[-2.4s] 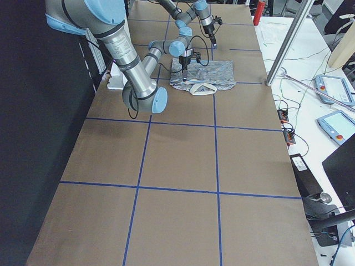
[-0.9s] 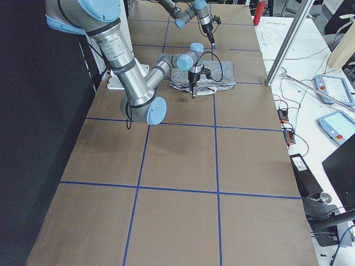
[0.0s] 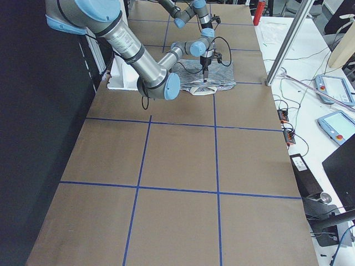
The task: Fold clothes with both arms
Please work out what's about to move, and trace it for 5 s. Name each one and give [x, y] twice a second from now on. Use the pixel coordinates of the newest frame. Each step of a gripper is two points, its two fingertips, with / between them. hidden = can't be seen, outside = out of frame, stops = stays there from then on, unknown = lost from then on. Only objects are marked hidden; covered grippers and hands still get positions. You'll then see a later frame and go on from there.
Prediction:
robot's right gripper: [203, 75]/[205, 82] [203, 80]/[204, 86] [206, 89]/[208, 96] [208, 90]/[211, 97] [216, 79]/[217, 85] [221, 78]/[222, 85] [222, 84]/[223, 91] [226, 86]/[228, 93] [213, 77]/[211, 85] [190, 76]/[184, 83] [182, 80]/[176, 85]

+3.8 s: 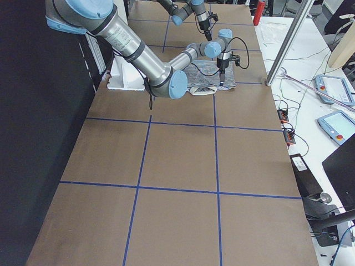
robot's right gripper: [220, 79]/[220, 86] [197, 76]/[192, 83] [183, 79]/[177, 84] [181, 81]/[174, 87] [178, 84]/[172, 89] [175, 84]/[172, 87] [171, 84]/[171, 84] [174, 84]/[174, 84] [178, 85]/[178, 85] [178, 85]/[175, 88] [177, 84]/[172, 88]

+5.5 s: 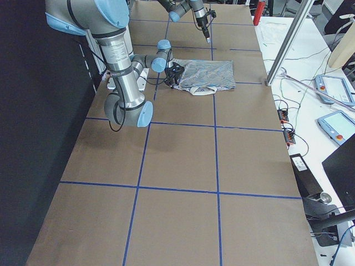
striped shirt with white collar: [202, 76] [202, 76] [202, 76] [202, 76] [202, 76] [202, 76] [201, 76] [201, 75] [197, 76] [191, 76] [193, 76]
robot's left gripper: [208, 42]/[209, 43] [208, 42]/[209, 43] [207, 42]/[208, 44] [193, 49]/[195, 50] [176, 57]/[179, 58] [171, 61]/[173, 62] [170, 62]/[171, 63] [171, 61]/[171, 61] [164, 47]/[165, 47] [171, 40]/[171, 40] [181, 47]/[181, 47]
robot's right gripper: [177, 85]/[172, 89] [175, 86]/[175, 87] [176, 84]/[175, 85] [175, 81]/[174, 82] [174, 81]/[174, 82] [174, 81]/[173, 82] [174, 81]/[173, 82] [173, 81]/[173, 82] [162, 75]/[162, 75] [177, 67]/[177, 68] [196, 68]/[195, 68]

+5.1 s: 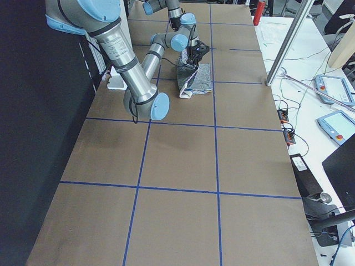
striped shirt with white collar: [193, 76] [195, 76] [197, 77] [198, 77] stops
robot's left gripper: [183, 47]/[183, 47] [196, 48]/[196, 49] [217, 54]/[217, 54] [221, 47]/[224, 49] [217, 39]/[217, 41] [219, 13]/[217, 16] [213, 1]/[211, 3] outside outside outside outside
robot's right gripper: [197, 69]/[197, 69] [205, 72]/[205, 73] [222, 78]/[220, 80] [231, 77]/[223, 85] [228, 94]/[223, 105] [231, 124]/[230, 139] [218, 158]/[220, 177] [212, 163]/[214, 182] [207, 159]/[210, 177] [205, 158]/[208, 176] [202, 162]/[204, 180]

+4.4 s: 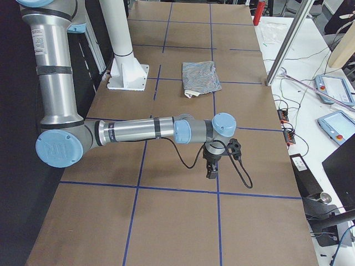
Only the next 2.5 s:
robot's right gripper: [205, 158]/[208, 176] [203, 161]/[206, 178] [199, 164]/[201, 182] [198, 164]/[200, 182] [196, 164]/[198, 182] [194, 166]/[196, 184]

